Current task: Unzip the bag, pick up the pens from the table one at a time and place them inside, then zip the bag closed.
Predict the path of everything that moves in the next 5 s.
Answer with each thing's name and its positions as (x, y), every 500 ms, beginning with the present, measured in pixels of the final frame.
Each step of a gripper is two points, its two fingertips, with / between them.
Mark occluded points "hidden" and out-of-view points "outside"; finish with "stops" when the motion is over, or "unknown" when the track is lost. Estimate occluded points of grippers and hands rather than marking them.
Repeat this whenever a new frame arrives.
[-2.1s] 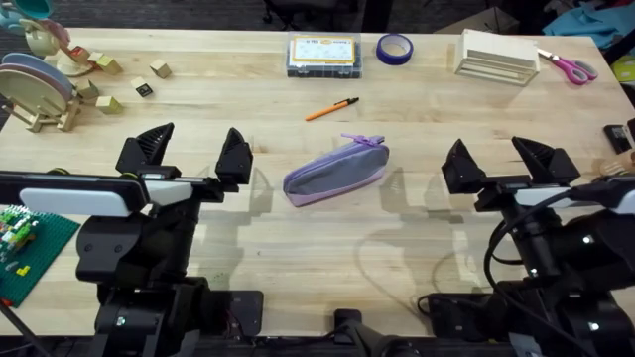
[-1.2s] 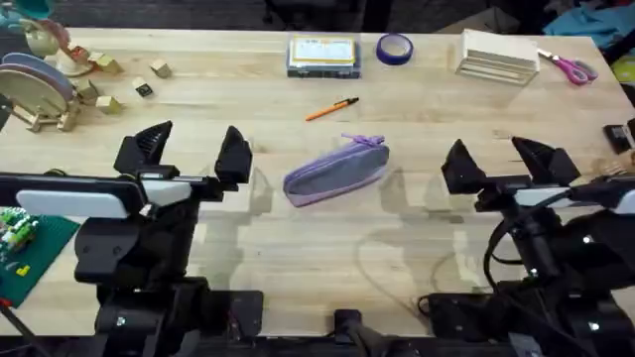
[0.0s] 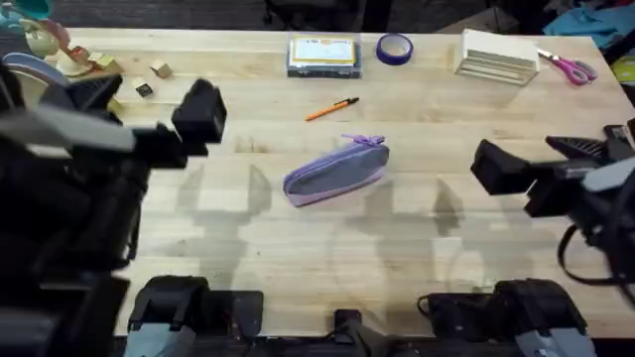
robot's left gripper: (120, 75)/(196, 75) (133, 18)/(205, 20) (173, 29)/(234, 33) (197, 55)/(252, 64) (261, 117)/(292, 155) (274, 139)/(298, 183) (302, 156)/(316, 194) (303, 157)/(317, 193) (309, 171)/(310, 172) stops
robot's right gripper: (489, 136)/(552, 134) (495, 107)/(560, 105) (495, 100)/(560, 98) (496, 97)/(559, 100) (496, 97)/(559, 100) (496, 97)/(559, 100) (496, 97)/(559, 100) (496, 97)/(559, 100) (496, 97)/(559, 101) (454, 106)/(502, 108) (367, 124)/(402, 102)

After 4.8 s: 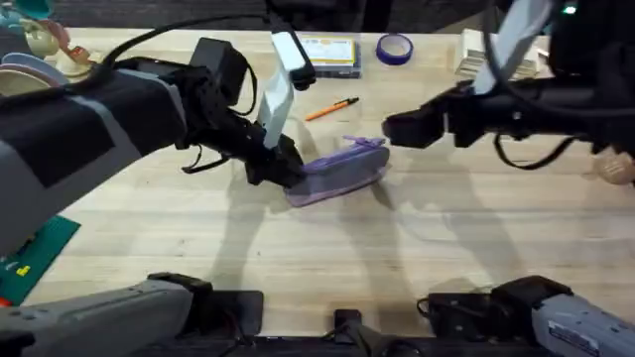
robot's right gripper: (385, 120)/(422, 102) (353, 134)/(386, 110) (348, 139)/(379, 117) (345, 146)/(373, 128) (355, 142)/(365, 135) (360, 139)/(360, 138) (357, 135)/(357, 135) (337, 136)/(337, 136) (312, 146)/(312, 146) (286, 153)/(286, 153) (284, 155)/(313, 119)

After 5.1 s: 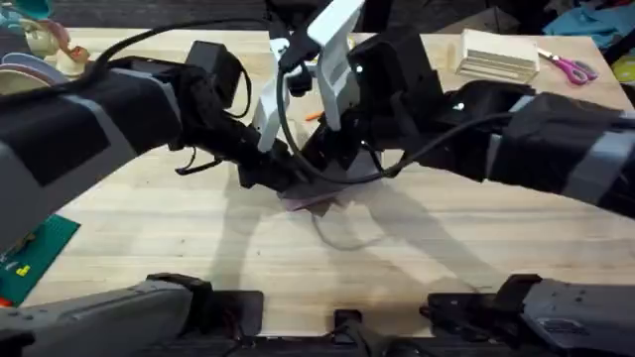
robot's left gripper: (303, 175)/(303, 176) (303, 160)/(313, 187) (302, 156)/(316, 192) (303, 144)/(317, 182) (273, 116)/(296, 163) (257, 118)/(284, 169) stops
robot's right gripper: (286, 155)/(316, 119) (310, 149)/(344, 109) (327, 137)/(359, 91) (334, 143)/(353, 84) (335, 143)/(352, 84) (344, 123)/(347, 115) (343, 138)/(343, 138) (339, 151)/(339, 151) (331, 162)/(331, 162) (329, 183)/(331, 150) (329, 190)/(331, 144)

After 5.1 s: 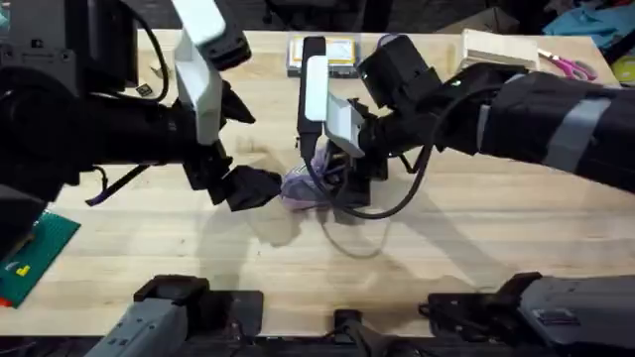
robot's right gripper: (329, 189)/(331, 144) (326, 156)/(336, 99) (327, 117)/(348, 67) (323, 109)/(344, 74) (315, 114)/(336, 84) (316, 127)/(335, 100) (316, 127)/(335, 100) (326, 112)/(327, 111) (328, 111)/(328, 111) (325, 91)/(331, 83) (310, 119)/(315, 76)

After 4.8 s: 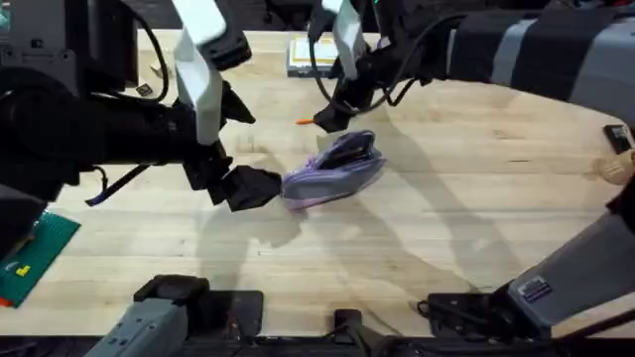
orange pen with black cap: (325, 119) (325, 119) (325, 119) (325, 119) (325, 119) (326, 120) (328, 123) (338, 98) (350, 81) (373, 132) (377, 136)
robot's right gripper: (314, 113)/(327, 75) (312, 121)/(311, 76) (315, 120)/(314, 75) (325, 129)/(324, 88) (318, 135)/(326, 105) (321, 129)/(327, 115) (327, 119)/(327, 119) (338, 99)/(338, 99) (353, 82)/(353, 82) (377, 131)/(377, 131) (381, 135)/(381, 135)

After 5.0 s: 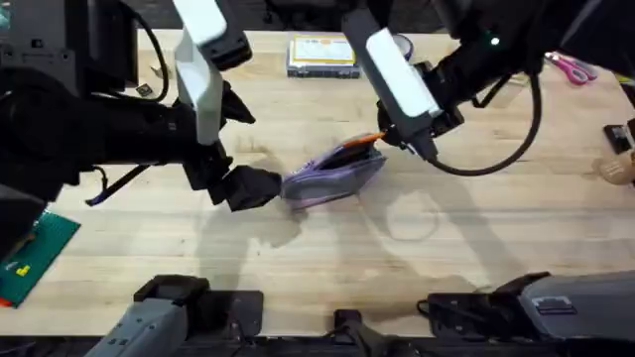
orange pen with black cap: (377, 136) (373, 145) (360, 159) hidden hidden hidden (348, 165) hidden hidden hidden (346, 166)
robot's left gripper: (257, 120)/(283, 170) (257, 120)/(283, 170) (257, 120)/(283, 170) (257, 120)/(283, 170) (257, 120)/(283, 170) (257, 120)/(283, 170) (226, 118)/(255, 166) (230, 131)/(251, 178) (246, 133)/(257, 180) stops
robot's right gripper: (381, 135)/(381, 135) (377, 144)/(377, 144) (358, 160)/(358, 160) (333, 165)/(332, 165) (345, 185)/(309, 151) (345, 185)/(309, 151) (340, 178)/(323, 133) (335, 160)/(329, 107) (323, 153)/(333, 103) (301, 152)/(317, 105) (289, 151)/(315, 117)

